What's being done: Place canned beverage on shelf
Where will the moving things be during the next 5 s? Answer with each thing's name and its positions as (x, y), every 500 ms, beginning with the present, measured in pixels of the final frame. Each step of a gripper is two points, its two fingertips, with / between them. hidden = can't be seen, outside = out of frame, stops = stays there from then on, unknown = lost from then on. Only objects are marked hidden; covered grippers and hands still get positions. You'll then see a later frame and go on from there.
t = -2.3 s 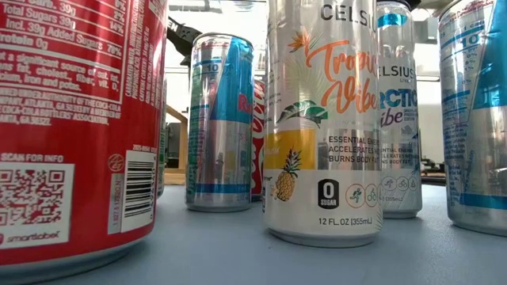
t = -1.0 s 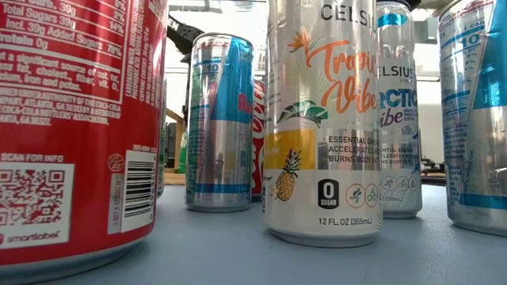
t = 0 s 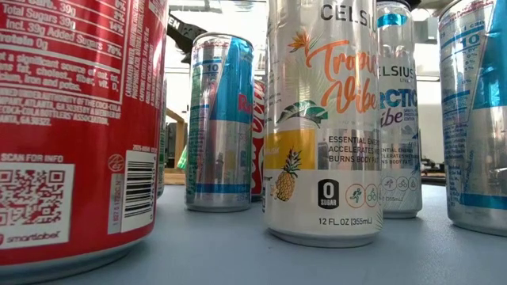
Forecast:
left gripper: outside outside outside (197, 144)/(229, 141) (196, 149)/(228, 145) (196, 154)/(227, 150) (196, 156)/(227, 152) (196, 159)/(227, 155) stops

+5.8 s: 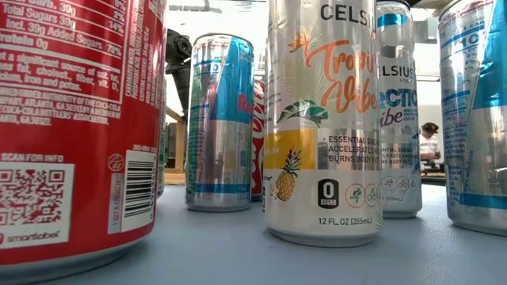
left gripper: (200, 160)/(230, 156) (200, 160)/(230, 156) (202, 158)/(230, 154) (200, 160)/(226, 156) (200, 160)/(226, 156) (200, 160)/(226, 156) (199, 160)/(225, 156) (193, 158)/(219, 154) (169, 149)/(195, 147) (145, 140)/(171, 139) (131, 130)/(157, 130)

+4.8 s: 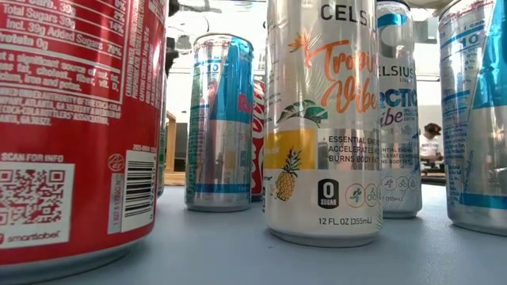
left gripper: (131, 135)/(157, 135) (131, 123)/(158, 123) (131, 119)/(158, 119) stops

